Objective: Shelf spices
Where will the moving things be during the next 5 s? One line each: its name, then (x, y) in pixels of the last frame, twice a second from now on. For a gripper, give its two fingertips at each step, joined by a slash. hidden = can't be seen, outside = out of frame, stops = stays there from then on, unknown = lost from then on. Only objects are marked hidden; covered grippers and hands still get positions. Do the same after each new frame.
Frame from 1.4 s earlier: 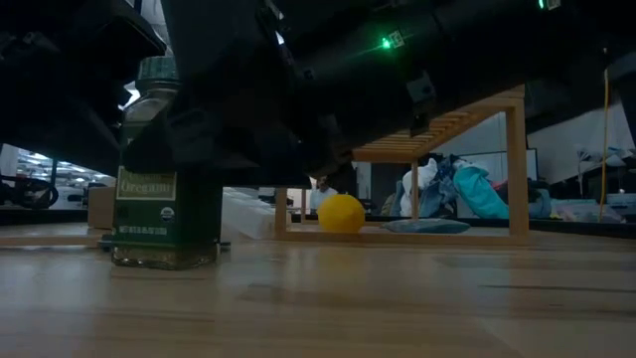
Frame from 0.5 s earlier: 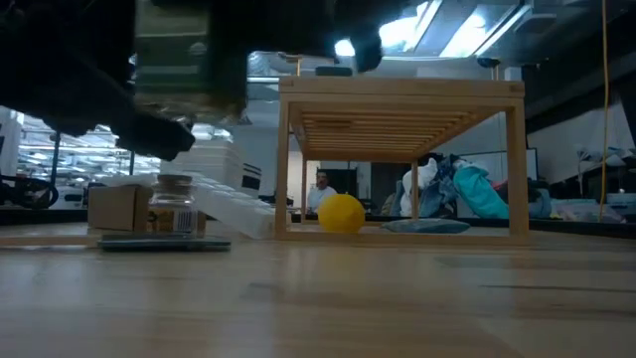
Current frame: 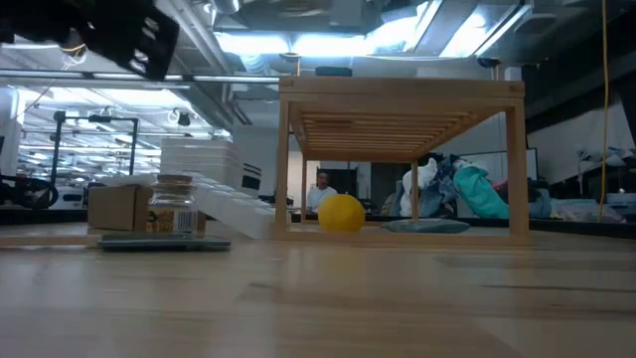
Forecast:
green oregano bottle: (302, 2) (310, 17) (318, 31) (324, 45) (325, 54) (335, 49) (375, 27) (436, 31) (446, 30) (431, 49) (427, 60)
robot's right gripper: outside outside (308, 10)/(314, 21) (317, 55)/(323, 60) (311, 59)/(316, 66) (321, 66)/(325, 72) outside/(370, 6) (436, 16)/(433, 29) (443, 16)/(441, 27) (424, 47)/(423, 57) (416, 62)/(414, 72)

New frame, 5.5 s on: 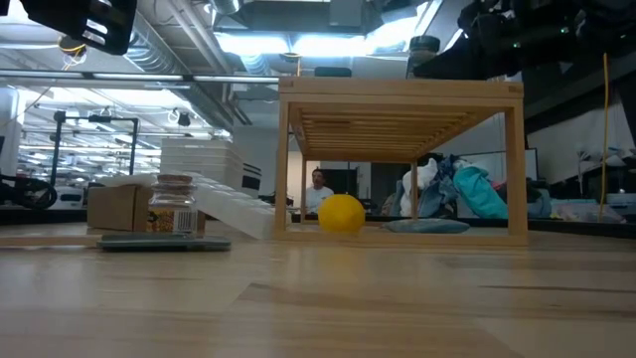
robot's left gripper: outside outside outside outside outside outside outside outside (258, 71)/(245, 58) (262, 76)/(251, 65) (262, 77)/(251, 65)
robot's right gripper: (417, 67)/(415, 77) (418, 71)/(416, 82) (415, 58)/(414, 70) (414, 53)/(414, 67) (415, 56)/(414, 69) (418, 70)/(417, 84) stops

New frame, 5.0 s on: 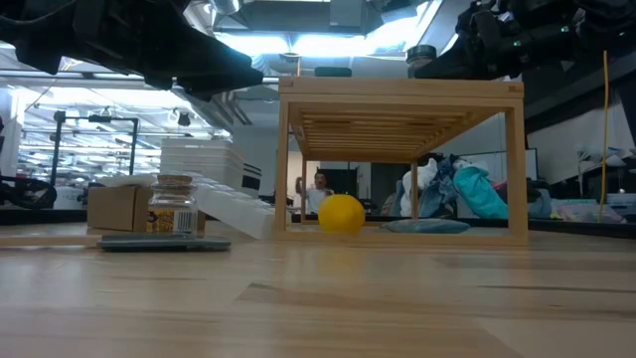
green oregano bottle: (422, 78) (425, 74) (427, 70) stops
robot's left gripper: (262, 77)/(251, 65) (262, 77)/(251, 65) (262, 77)/(251, 65) (257, 93)/(245, 84) (233, 147)/(216, 148) (212, 180)/(191, 186) (211, 181)/(190, 187) (232, 157)/(222, 152) (182, 136)/(170, 123) (121, 165)/(105, 155) (138, 209)/(126, 210)
robot's right gripper: (418, 70)/(417, 84) (419, 65)/(416, 81) (420, 38)/(412, 68) outside/(434, 9) outside outside outside outside outside outside outside

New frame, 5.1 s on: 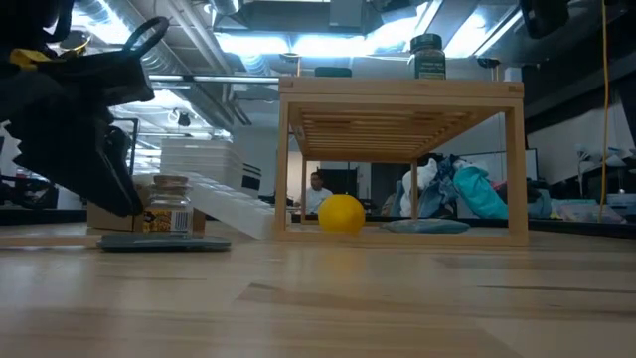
glass spice jar: (169, 209) (189, 209) (205, 209) (205, 209) (208, 209) (219, 208) (224, 207) (234, 209) stops
robot's left gripper: (144, 210)/(133, 212) (179, 216)/(172, 220) (171, 208)/(159, 204) (188, 196)/(181, 196) (204, 183)/(197, 183) (223, 174)/(217, 170) (231, 163)/(230, 164) (230, 176)/(227, 170) (230, 180)/(227, 169) (235, 175)/(231, 166) (240, 170)/(239, 166)

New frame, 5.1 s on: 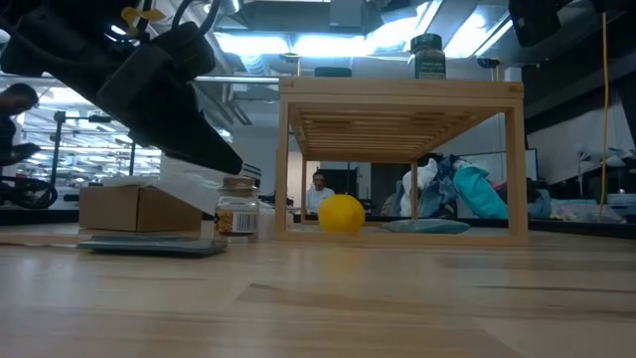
glass spice jar: (237, 210) (242, 210) (224, 216) (225, 219) (241, 221) (246, 221) (250, 221) (259, 221) (263, 221) (275, 221) (289, 222)
grey spatula with wooden handle: (109, 244) (109, 244) (109, 244) (109, 244) (109, 244) (109, 244) (109, 244) (109, 244) (116, 241) (123, 240) (124, 241)
robot's left gripper: (241, 169)/(241, 165) (240, 179)/(241, 177) (236, 186)/(235, 181) (226, 183)/(221, 177) (209, 187)/(203, 184) (208, 185)/(207, 185) (209, 213)/(208, 213) (223, 245)/(223, 245) (225, 227)/(225, 227) (243, 214)/(243, 214) (263, 204)/(263, 204)
robot's right gripper: outside outside outside outside outside outside/(570, 147) outside/(447, 77) (455, 52)/(424, 86) (426, 118)/(425, 119) (377, 195)/(377, 195) (374, 191)/(374, 191)

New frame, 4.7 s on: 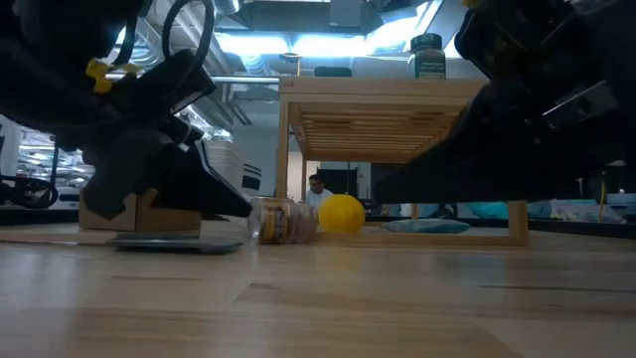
glass spice jar: (282, 222) (294, 222) (297, 222) (299, 223) (299, 222) (302, 222) (326, 224) (335, 225) (341, 225) (324, 224) (301, 224)
robot's left gripper: (251, 212)/(251, 212) (272, 195)/(272, 195) (281, 179)/(281, 179) (270, 211)/(270, 211) (286, 183)/(286, 183) (292, 236)/(292, 237) (298, 230)/(298, 230) (298, 223)/(298, 223) (312, 209)/(312, 209) (294, 217)/(294, 217) (302, 216)/(302, 216)
robot's right gripper: (372, 193)/(372, 194) (375, 191)/(375, 191) (377, 196)/(377, 195) (377, 195)/(377, 195) (382, 200)/(382, 200) (382, 201)/(382, 201) (388, 214)/(388, 214) (380, 230)/(381, 229) (363, 222)/(363, 222) (361, 222)/(362, 222) (355, 246)/(355, 245)

